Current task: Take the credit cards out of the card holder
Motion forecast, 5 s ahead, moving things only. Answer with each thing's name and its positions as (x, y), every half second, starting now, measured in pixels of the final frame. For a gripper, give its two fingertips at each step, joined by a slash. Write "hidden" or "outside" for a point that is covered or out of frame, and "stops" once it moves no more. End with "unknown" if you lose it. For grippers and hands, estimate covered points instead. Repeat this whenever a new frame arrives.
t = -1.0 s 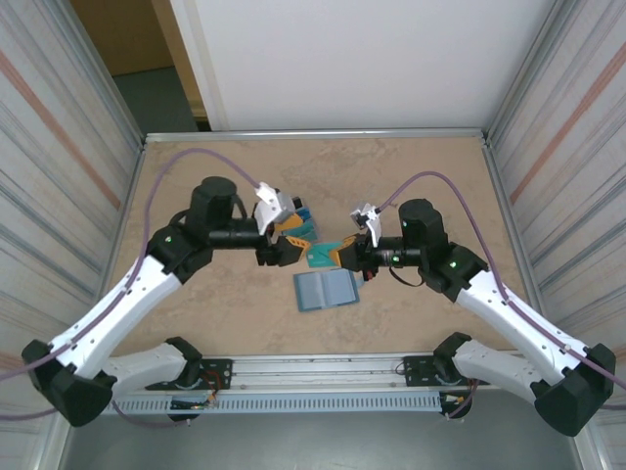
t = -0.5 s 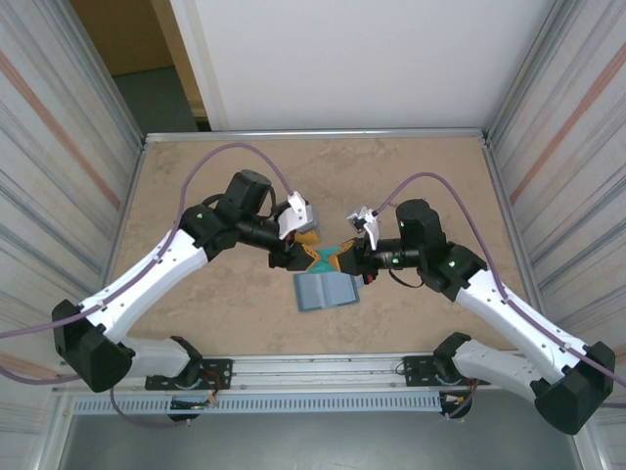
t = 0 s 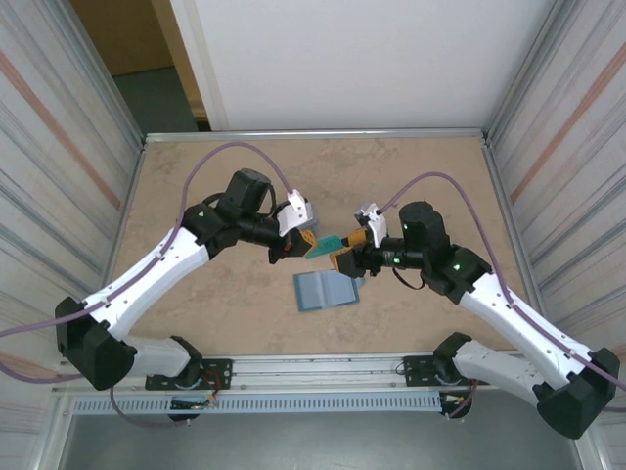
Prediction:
teal credit card: (324, 247) (303, 228) (303, 232) (303, 236) stops
robot's left gripper: (316, 244)/(316, 244) (297, 221)/(297, 222) (296, 221)/(297, 222) (296, 225)/(296, 226) (296, 224)/(299, 228) (287, 208)/(294, 218) (235, 208)/(267, 228) (193, 228)/(231, 235) (176, 231)/(213, 231) (189, 223)/(223, 225) (190, 215)/(222, 217)
robot's right gripper: (331, 255)/(343, 241) (351, 237)/(382, 222) (366, 228)/(402, 224) (367, 228)/(402, 225) (367, 228)/(403, 225) (378, 222)/(415, 223) (397, 220)/(435, 227) (406, 224)/(444, 234) (409, 224)/(446, 229) (424, 220)/(460, 228) (439, 222)/(472, 234)

